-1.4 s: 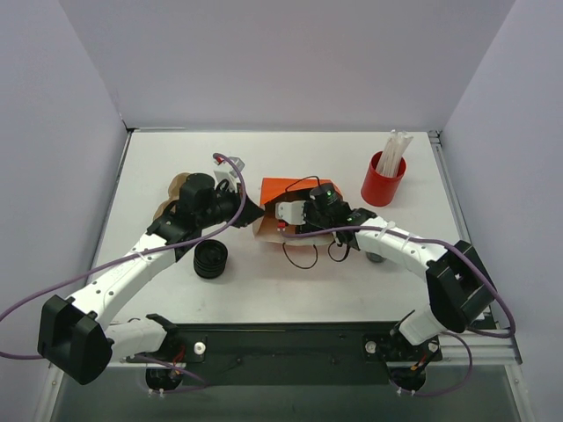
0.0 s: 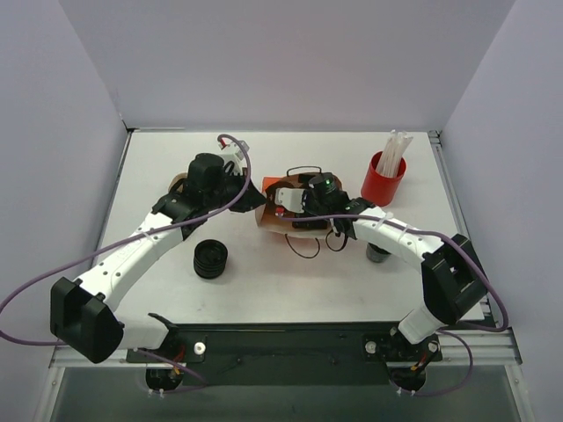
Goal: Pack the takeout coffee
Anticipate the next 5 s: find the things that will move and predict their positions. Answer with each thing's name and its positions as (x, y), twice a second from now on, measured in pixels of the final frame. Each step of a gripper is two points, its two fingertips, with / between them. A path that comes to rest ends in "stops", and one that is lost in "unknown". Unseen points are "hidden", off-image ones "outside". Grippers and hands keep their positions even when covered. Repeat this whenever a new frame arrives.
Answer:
orange paper bag: (297, 205) (297, 202) (296, 199) (296, 196) (296, 196) (297, 195) (297, 192) (297, 189) (297, 186) stops
robot's left gripper: (265, 200)/(265, 200) (264, 196)/(264, 196) (265, 195)/(265, 195) (265, 194)/(265, 194) (266, 191)/(266, 191) (264, 186)/(267, 186) (254, 175)/(262, 175) (241, 171)/(254, 169) (231, 169)/(249, 167) stops
robot's right gripper: (313, 212)/(317, 185) (312, 212)/(317, 181) (311, 214)/(316, 184) (310, 210)/(316, 179) (308, 205)/(315, 175) (305, 196)/(313, 168) (304, 188)/(312, 162) (301, 179)/(310, 156) (298, 168)/(308, 146) (299, 156)/(311, 137) (301, 144)/(315, 128)

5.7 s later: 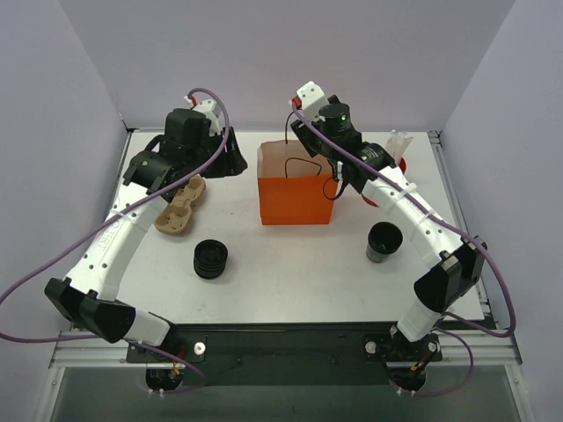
robot's left gripper: (227, 166)/(247, 164) (225, 170)/(252, 168) (220, 200)/(245, 203) (217, 209)/(243, 214) (214, 218)/(241, 223) (216, 217)/(243, 221) stops
robot's right gripper: (312, 133)/(331, 121) (334, 142)/(372, 136) (352, 200)/(386, 204) (409, 145)/(427, 149) (404, 132)/(409, 134) (404, 129)/(409, 131) (405, 130)/(409, 132) (406, 131)/(410, 132) (408, 135)/(408, 135) (410, 133)/(410, 133) (412, 124)/(412, 124)

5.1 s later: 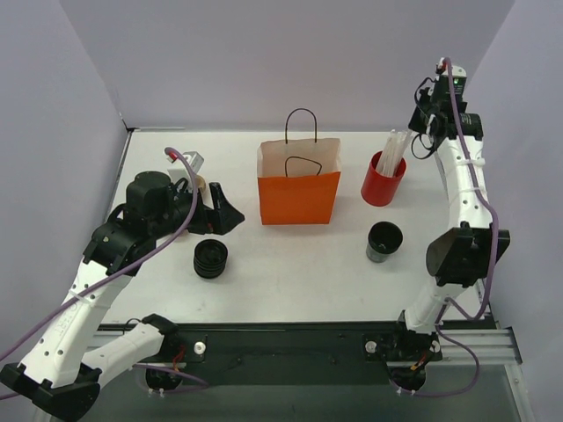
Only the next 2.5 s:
white wrapped straw: (399, 153) (400, 113) (331, 127) (272, 171) hidden hidden
robot's left gripper: (217, 214)/(244, 216) (214, 206)/(241, 209) (210, 201)/(238, 204) (205, 202)/(235, 204) (205, 192)/(235, 195) (207, 196)/(234, 202)
robot's right gripper: (413, 121)/(413, 121) (420, 78)/(420, 78) (348, 89)/(348, 89) (266, 132)/(293, 128) (326, 152)/(360, 152) (350, 197)/(381, 204)

